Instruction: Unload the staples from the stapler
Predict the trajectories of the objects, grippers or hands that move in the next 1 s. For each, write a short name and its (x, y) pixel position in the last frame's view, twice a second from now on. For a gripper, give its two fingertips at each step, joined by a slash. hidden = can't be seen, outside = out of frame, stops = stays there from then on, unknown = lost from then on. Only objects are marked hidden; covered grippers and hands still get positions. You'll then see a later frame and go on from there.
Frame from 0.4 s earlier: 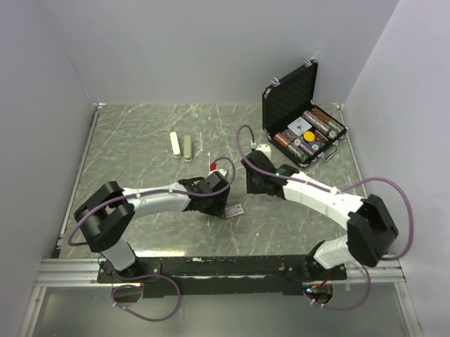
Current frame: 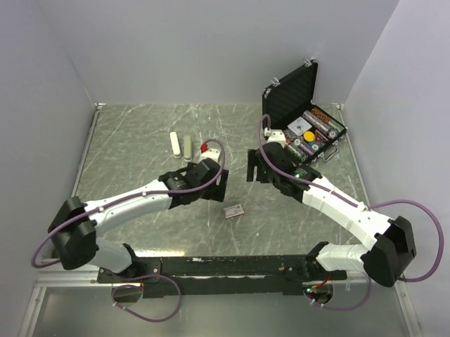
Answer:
robot's left gripper: (200, 187)/(222, 192) (191, 161)/(217, 167) (183, 149)/(210, 155)
robot's right gripper: (250, 171)/(270, 170) (250, 151)/(275, 151) (257, 145)/(283, 144)

